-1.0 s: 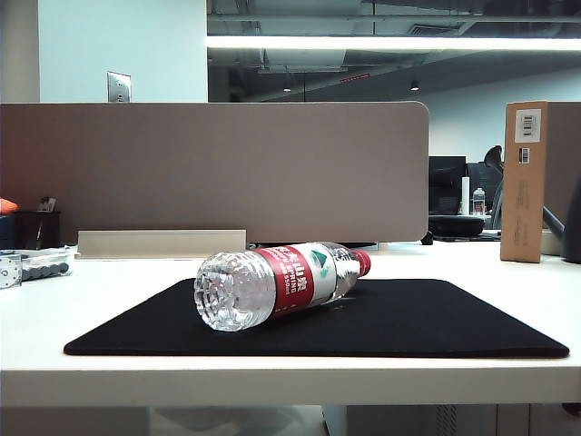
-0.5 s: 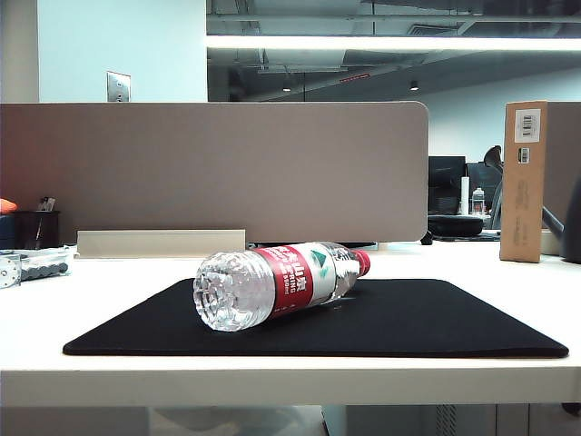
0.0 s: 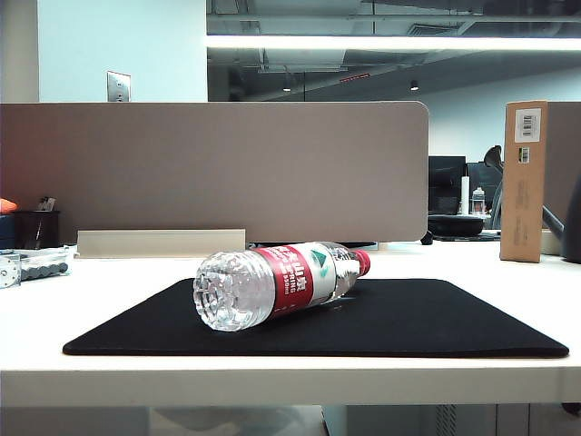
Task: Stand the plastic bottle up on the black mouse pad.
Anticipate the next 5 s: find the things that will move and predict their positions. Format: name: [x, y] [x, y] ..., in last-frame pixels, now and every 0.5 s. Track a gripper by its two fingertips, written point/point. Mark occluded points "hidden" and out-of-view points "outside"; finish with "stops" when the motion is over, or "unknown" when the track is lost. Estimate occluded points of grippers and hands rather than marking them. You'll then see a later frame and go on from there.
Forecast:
clear plastic water bottle with red cap and label: [281, 284] [281, 284] [281, 284] [281, 284] [281, 284] [284, 278] [313, 193] [325, 182] [350, 197] stops
robot's left gripper: [8, 173]/[8, 173] [64, 236]/[64, 236] [64, 239]/[64, 239] [64, 239]/[64, 239] [64, 239]/[64, 239] [64, 239]/[64, 239] [64, 239]/[64, 239] [64, 239]/[64, 239] [64, 238]/[64, 238] [64, 238]/[64, 238] [29, 194]/[29, 194]
robot's right gripper: outside outside [393, 117]/[440, 159] [305, 209]/[372, 248] [286, 250]/[347, 289] [299, 274]/[325, 292] [308, 160]/[335, 171] [311, 129]/[337, 137] [323, 151]/[350, 154] [305, 131]/[363, 138] outside

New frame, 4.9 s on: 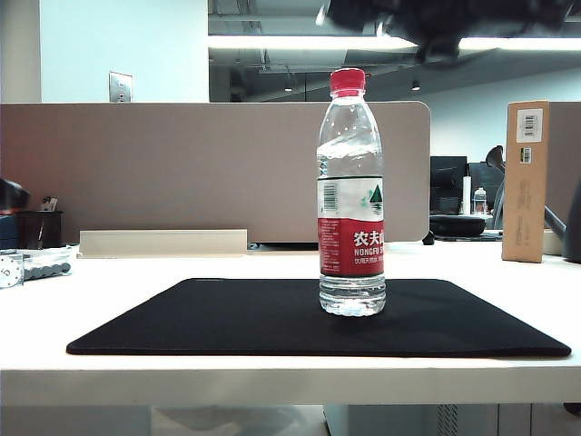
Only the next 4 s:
robot's left gripper: [50, 208]/[50, 208] outside outside stops
robot's right gripper: [322, 15]/[380, 33] outside outside outside outside outside outside outside outside

